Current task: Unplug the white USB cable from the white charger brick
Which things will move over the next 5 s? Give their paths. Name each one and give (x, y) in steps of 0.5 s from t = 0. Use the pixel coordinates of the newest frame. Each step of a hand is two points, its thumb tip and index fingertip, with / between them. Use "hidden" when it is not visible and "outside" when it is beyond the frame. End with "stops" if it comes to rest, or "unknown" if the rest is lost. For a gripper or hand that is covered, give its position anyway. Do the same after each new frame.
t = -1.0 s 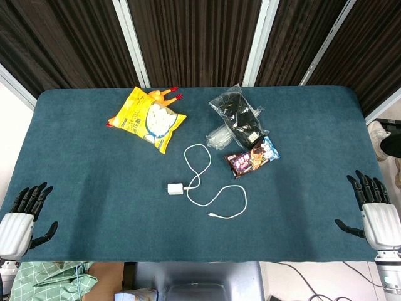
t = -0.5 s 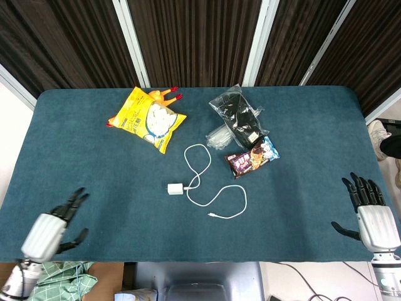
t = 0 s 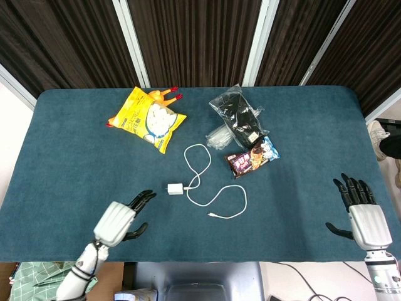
white charger brick: (175, 189) (175, 189) (175, 189) (175, 189) (175, 190) (177, 191) (180, 203) (180, 203) (181, 204) (183, 205) (184, 206)
left robot hand: (147, 224)/(155, 194) (166, 210)/(173, 184) (172, 199)/(178, 176) (177, 201)/(182, 182) (174, 196)/(177, 182) (177, 198)/(178, 184) (180, 210)/(180, 195) (180, 210)/(180, 195) (181, 211)/(182, 196) (184, 212)/(184, 197) (185, 213)/(185, 198)
right robot hand: (326, 224)/(334, 179) (330, 221)/(338, 177) (332, 219)/(342, 176) (336, 219)/(348, 174) (336, 219)/(348, 174) (328, 220)/(338, 176) (266, 209)/(263, 184) (234, 203)/(232, 187) (217, 201)/(215, 191) (207, 204)/(203, 192) (200, 207)/(197, 195)

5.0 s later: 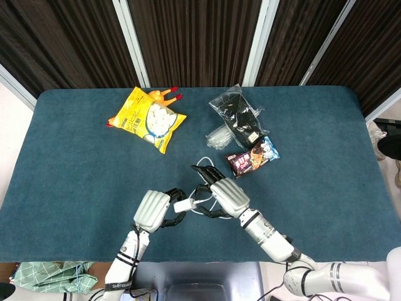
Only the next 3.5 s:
white charger brick: (184, 206) (184, 206) (182, 205) (174, 201) (164, 198) stops
white USB cable: (216, 191) (216, 191) (216, 191) (217, 190) (220, 189) (224, 188) stops
left robot hand: (185, 213)/(185, 198) (184, 213)/(185, 198) (183, 211)/(183, 196) (174, 208)/(175, 193) (163, 205)/(165, 191) (160, 203)/(164, 186) (141, 204)/(148, 175) (92, 222)/(95, 189)
right robot hand: (199, 207)/(196, 196) (197, 204)/(196, 197) (198, 203)/(197, 196) (215, 194)/(214, 188) (237, 185)/(236, 179) (248, 187)/(246, 173) (269, 197)/(269, 162) (328, 220)/(340, 177)

